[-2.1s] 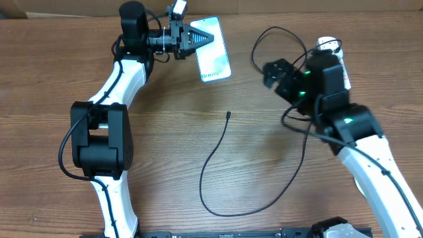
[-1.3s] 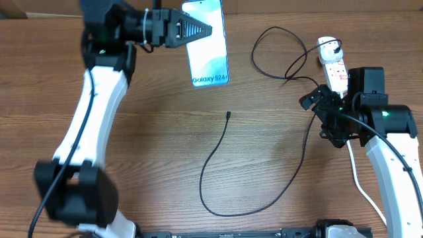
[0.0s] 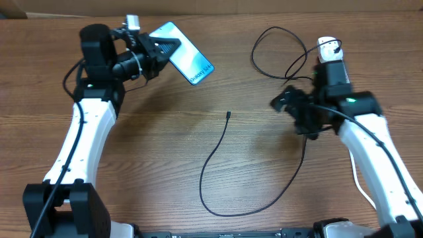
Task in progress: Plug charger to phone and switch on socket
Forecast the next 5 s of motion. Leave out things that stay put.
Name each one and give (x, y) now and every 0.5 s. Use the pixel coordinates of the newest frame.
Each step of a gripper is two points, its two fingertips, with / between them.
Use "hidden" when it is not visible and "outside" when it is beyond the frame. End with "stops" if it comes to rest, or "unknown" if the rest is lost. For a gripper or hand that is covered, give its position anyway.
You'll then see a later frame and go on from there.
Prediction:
Galaxy smartphone with blue screen: (182, 53) (152, 63) (153, 67) (153, 69) (153, 69) (153, 70) (153, 70) (154, 71) stops
robot's left gripper: (178, 44)/(178, 44) (148, 57)/(148, 57) (149, 63)/(149, 62) stops
robot's right gripper: (272, 105)/(295, 125) (246, 113)/(266, 123) (235, 119)/(248, 124) (228, 114)/(238, 118) (223, 118)/(233, 121) (227, 119)/(235, 122) (228, 119)/(233, 121) (228, 119)/(232, 120) (229, 120)/(231, 120) (226, 121)/(226, 121) (226, 120)/(226, 120)

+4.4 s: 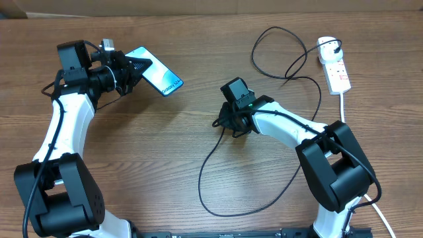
Galaxy smartphone with blue screen: (154, 71) (156, 72) (159, 73) (161, 75) (164, 81) (167, 87) (169, 82) (172, 69) (192, 61) (196, 67) (196, 71)
robot's left gripper: (150, 64)/(150, 64) (150, 65)/(150, 64) (154, 65)/(154, 65) (161, 66)/(161, 66) (164, 70)/(164, 70) (166, 81)/(166, 81) (168, 80)/(168, 80) (168, 56)/(168, 56) (193, 52)/(193, 51) (196, 58)/(196, 58) (197, 62)/(197, 62)
robot's right gripper: (227, 121)/(227, 121) (227, 120)/(227, 120) (215, 116)/(215, 116) (206, 124)/(206, 124) (203, 129)/(203, 129) (200, 133)/(200, 133) (200, 133)/(200, 133) (207, 123)/(207, 123) (216, 113)/(216, 113) stops

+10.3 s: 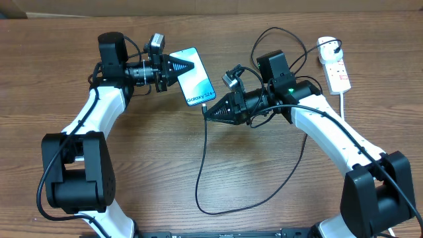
Galaxy smartphone with blue screen: (192, 77) (194, 79) (195, 80) (195, 80) (195, 80) (186, 76) (175, 73) (165, 75) (158, 77) stops
robot's left gripper: (193, 67)/(193, 67) (193, 68)/(193, 68) (196, 71)/(196, 71) (196, 71)/(196, 71) (196, 71)/(196, 71) (195, 69)/(195, 69) (165, 63)/(165, 63) (156, 68)/(156, 68) stops
robot's right gripper: (207, 118)/(207, 118) (207, 118)/(207, 118) (208, 120)/(208, 120) (211, 123)/(211, 123) (217, 115)/(217, 115) (231, 107)/(235, 109) (230, 99)/(246, 106) (216, 105)/(229, 111) (212, 109)/(220, 113) (211, 109)/(218, 113) (211, 110)/(215, 112)

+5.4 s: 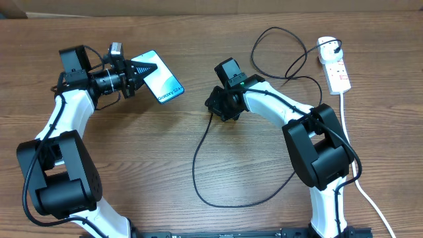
Galaxy smartphone with blue screen: (158, 77) (158, 77) (158, 77) (161, 78) (168, 79) (175, 81) (175, 81) (174, 81) stops
robot's left gripper: (156, 69)/(156, 69) (156, 69)/(156, 69) (156, 69)/(156, 69) (167, 71)/(167, 71) (176, 72)/(176, 72) (176, 71)/(176, 71) (176, 72)/(176, 72) (176, 71)/(176, 71) stops
robot's right gripper: (212, 110)/(215, 111) (212, 112)/(212, 112) (208, 119)/(208, 119) (204, 130)/(204, 130) (196, 132)/(196, 132) (193, 126)/(193, 126) (191, 119)/(191, 119) (191, 119)/(191, 119) (190, 118)/(190, 118) stops

